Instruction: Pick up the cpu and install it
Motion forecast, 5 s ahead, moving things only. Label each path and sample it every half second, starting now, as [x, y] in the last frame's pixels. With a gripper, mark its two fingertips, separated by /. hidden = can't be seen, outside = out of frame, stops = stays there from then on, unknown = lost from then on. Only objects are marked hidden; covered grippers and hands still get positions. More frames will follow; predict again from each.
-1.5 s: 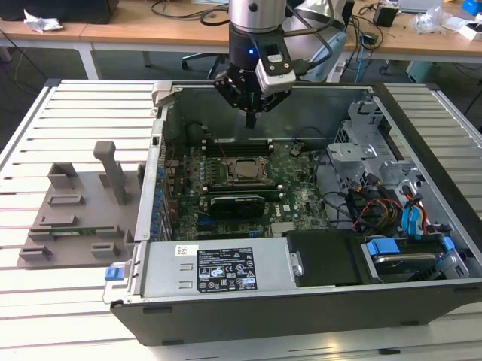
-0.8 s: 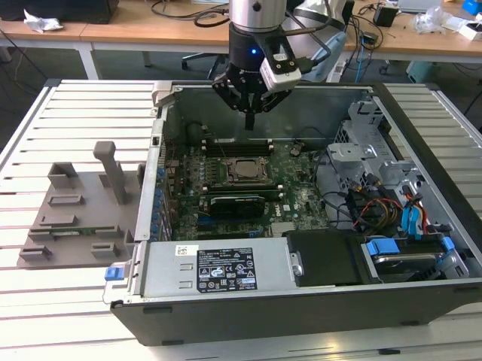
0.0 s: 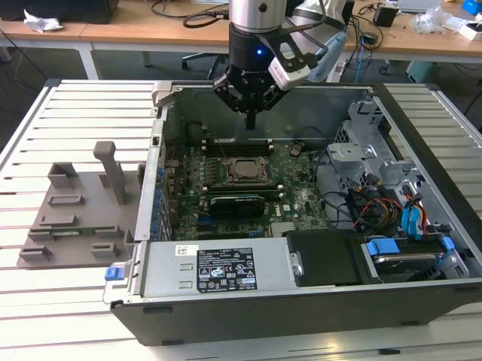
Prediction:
gripper: [250, 129]/[250, 129] [250, 129]/[250, 129] [249, 129]/[248, 129] [245, 129]/[245, 129] [242, 129]/[242, 129] [240, 129]/[240, 129] [235, 129]/[235, 129] [231, 130]/[230, 130] [226, 131]/[226, 131] [221, 132]/[221, 132] [217, 134]/[216, 134]

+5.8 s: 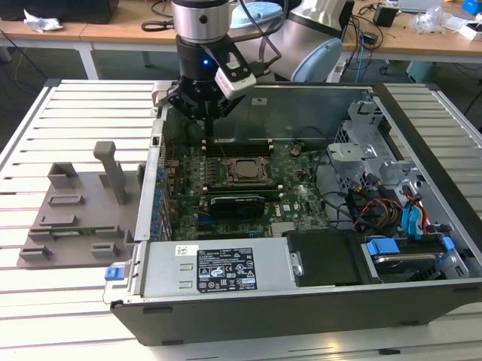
metal CPU socket lever: [222, 149] [222, 149] [222, 149] [222, 149] [222, 149] [222, 149] [223, 148] [227, 149] [234, 150] [242, 151] [242, 151]
gripper: [209, 136]/[209, 136] [205, 137]/[205, 137] [204, 140]/[204, 140] [204, 139]/[204, 139] [205, 138]/[204, 138] [208, 139]/[208, 139] [212, 140]/[212, 140] [220, 140]/[219, 140] [225, 141]/[225, 141] [230, 141]/[230, 141] [232, 141]/[231, 141]

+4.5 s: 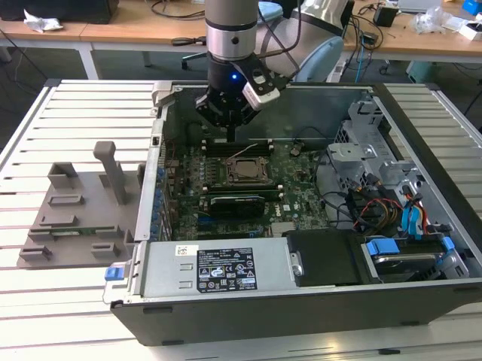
gripper: [230, 141]/[230, 141] [232, 141]/[231, 141] [232, 140]/[231, 140] [232, 140]/[231, 140] [232, 143]/[232, 143] [232, 147]/[232, 147] [233, 150]/[232, 150] stops

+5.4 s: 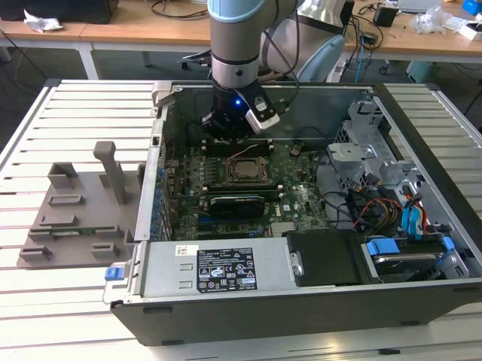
gripper: [233, 151]/[233, 151] [233, 152]/[233, 152] [235, 152]/[234, 152] [238, 153]/[238, 153] [242, 154]/[241, 154] [245, 155]/[245, 155] [249, 156]/[248, 156] stops

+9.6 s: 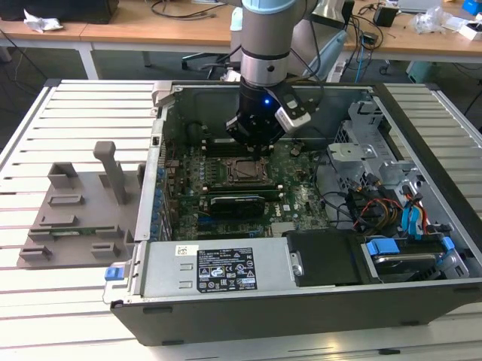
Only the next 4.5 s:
gripper: [256, 159]/[255, 159] [256, 157]/[256, 157] [257, 153]/[256, 154] [257, 150]/[257, 150] [258, 146]/[257, 146] [258, 143]/[258, 143] [259, 140]/[258, 140] [259, 136]/[259, 136] [260, 131]/[259, 131] [260, 127]/[260, 127]

